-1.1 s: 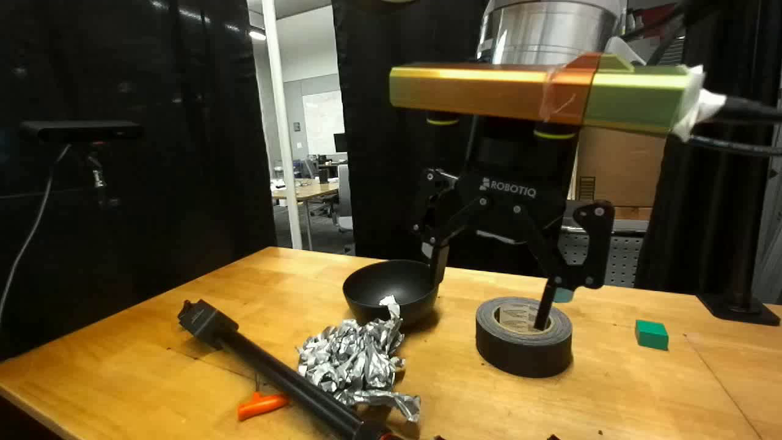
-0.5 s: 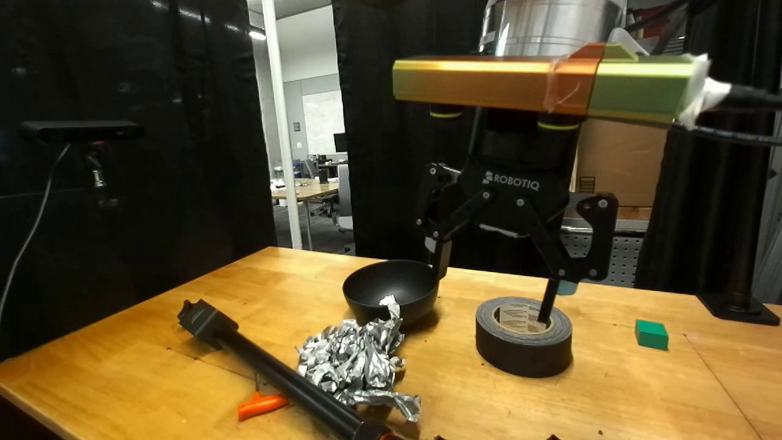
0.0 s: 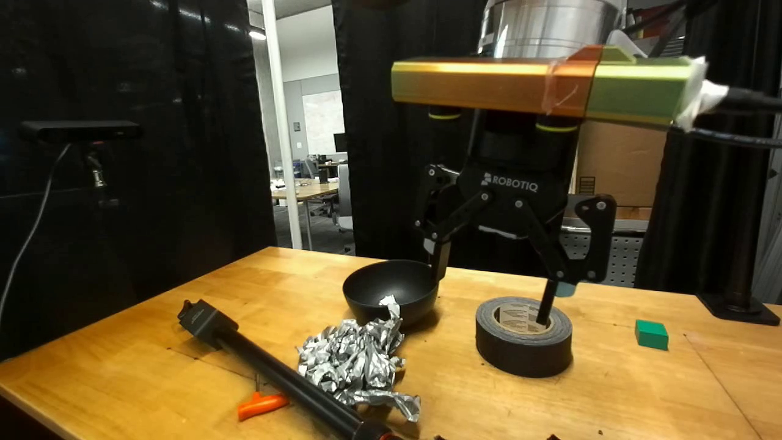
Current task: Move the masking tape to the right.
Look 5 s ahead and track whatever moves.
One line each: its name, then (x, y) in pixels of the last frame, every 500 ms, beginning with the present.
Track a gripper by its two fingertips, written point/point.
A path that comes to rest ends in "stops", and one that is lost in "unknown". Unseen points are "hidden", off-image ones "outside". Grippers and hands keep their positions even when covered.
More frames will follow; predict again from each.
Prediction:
gripper: (543, 320)/(443, 284) (554, 279)/(456, 256) (603, 235)/(513, 227) (593, 253)/(515, 247) (606, 296)/(525, 282) (588, 322)/(511, 306) (572, 322)/(500, 308) (582, 323)/(512, 310) (591, 331)/(523, 319) (589, 341)/(542, 332) (577, 342)/(553, 337)

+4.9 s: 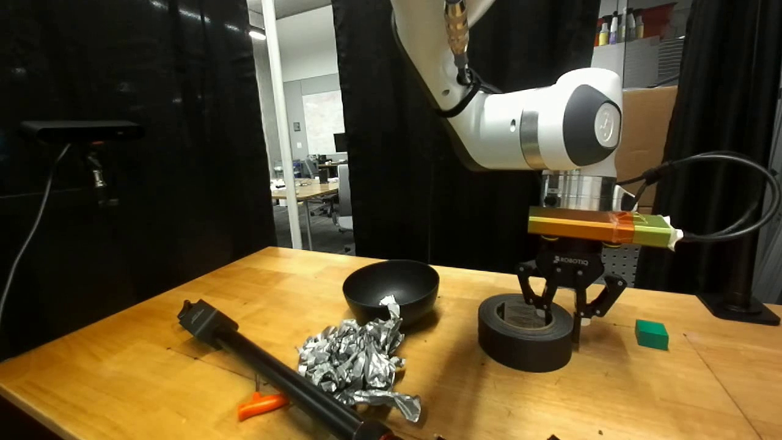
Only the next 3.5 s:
black tape roll: (525, 332) (549, 339) (613, 366) (669, 387) (692, 396) stops
gripper: (574, 341)/(550, 336) (601, 351)/(575, 344) (674, 385)/(641, 374) (756, 429)/(712, 411) outside/(730, 420) outside/(712, 406) outside/(704, 404) outside/(698, 400)

